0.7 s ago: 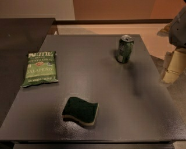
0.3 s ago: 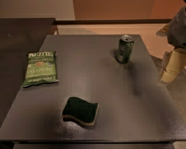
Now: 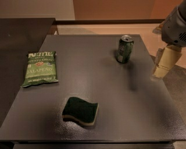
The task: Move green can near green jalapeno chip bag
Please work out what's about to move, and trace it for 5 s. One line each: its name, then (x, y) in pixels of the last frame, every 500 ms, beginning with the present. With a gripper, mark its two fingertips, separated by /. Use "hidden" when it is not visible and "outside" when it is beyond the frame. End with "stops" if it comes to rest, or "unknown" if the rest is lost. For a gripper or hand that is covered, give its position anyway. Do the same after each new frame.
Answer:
green soda can: (125, 49) (125, 49) (125, 49) (125, 49) (125, 49) (125, 49) (125, 49) (125, 48) (125, 48) (115, 45) (99, 44)
robot gripper: (155, 79)/(153, 31) (145, 69)/(150, 29) (137, 63)/(146, 29) (131, 60)/(143, 31) (127, 58)/(138, 33) (123, 57)/(134, 35) (122, 55)/(131, 37) (121, 53)/(129, 38) (121, 51)/(128, 40) (111, 48)/(118, 37) (95, 47)/(102, 36)

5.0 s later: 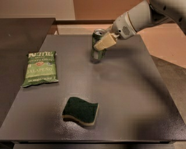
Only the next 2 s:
green soda can: (99, 44) (84, 48) (70, 53) (65, 56) (63, 57)
robot gripper: (95, 47)/(102, 36) (81, 52)/(86, 40) (67, 56)/(71, 45) (62, 59)/(66, 47) (60, 61)/(64, 49)

